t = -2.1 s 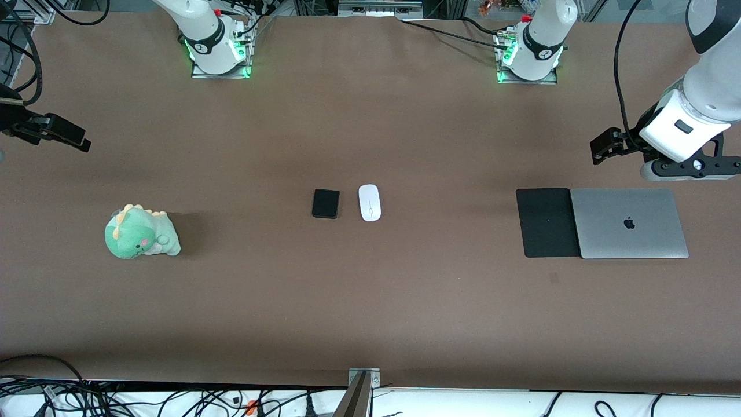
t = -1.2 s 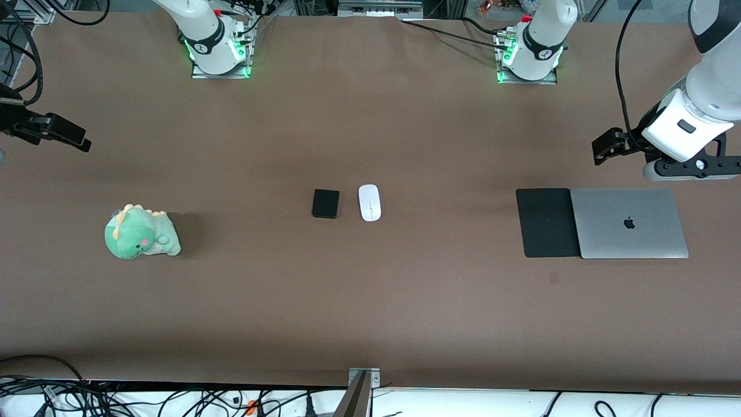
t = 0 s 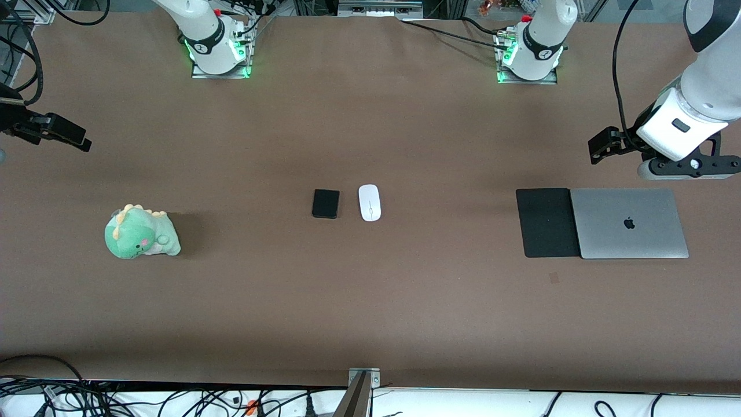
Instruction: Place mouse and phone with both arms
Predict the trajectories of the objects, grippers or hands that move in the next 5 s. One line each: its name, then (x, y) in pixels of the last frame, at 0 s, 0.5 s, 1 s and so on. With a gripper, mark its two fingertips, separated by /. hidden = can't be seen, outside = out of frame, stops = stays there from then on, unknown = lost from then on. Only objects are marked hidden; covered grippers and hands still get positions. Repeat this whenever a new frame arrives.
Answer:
robot's left gripper: (594, 159)/(641, 158) (594, 159)/(641, 158) (594, 159)/(641, 158) (554, 163)/(596, 164) (444, 186)/(480, 182) (363, 187)/(394, 181) (353, 194)/(382, 188) (354, 197)/(383, 192) (356, 199)/(381, 194) (362, 204)/(380, 201) (399, 229)/(419, 227)
robot's right gripper: (42, 140)/(87, 147) (43, 140)/(88, 147) (44, 140)/(89, 146) (45, 139)/(90, 146) (60, 140)/(105, 145) (111, 158)/(155, 159) (155, 179)/(194, 184) (192, 191)/(229, 197) (217, 200)/(251, 206) (230, 201)/(263, 206) (249, 198)/(282, 205)

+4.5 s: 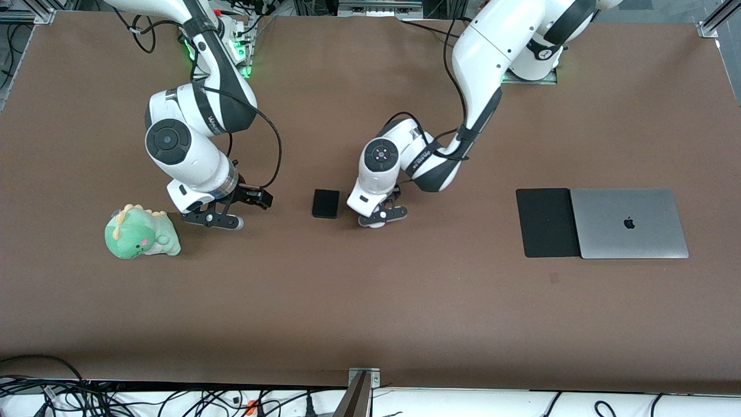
small black phone: (325, 204) (325, 204) (325, 204) (325, 204) (325, 204) (321, 205) (316, 206) (269, 215) (225, 222) (215, 224) (215, 225)
robot's left gripper: (362, 205)/(381, 202) (401, 230)/(421, 227) (458, 223)/(478, 223) (521, 216)/(541, 219) (533, 215)/(553, 218) (537, 218)/(567, 221) (569, 219)/(605, 220) (607, 169)/(652, 168) (618, 156)/(666, 155) (625, 155)/(672, 153) (630, 150)/(678, 147)
robot's right gripper: (230, 201)/(263, 206) (251, 198)/(283, 204) (286, 196)/(317, 202) (310, 199)/(340, 201) (310, 203)/(339, 204) (314, 203)/(340, 204) (309, 204)/(334, 204) (248, 219)/(275, 217) (207, 221)/(233, 219) (202, 226)/(226, 224) (199, 225)/(229, 223)

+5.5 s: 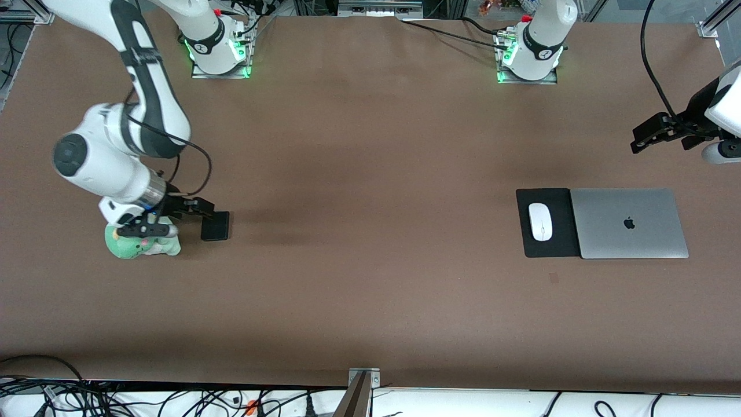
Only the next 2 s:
robot's right gripper: (181, 216)/(212, 216) (135, 187)/(168, 187) (84, 152)/(123, 150) (45, 135)/(92, 134) (30, 137)/(80, 136)

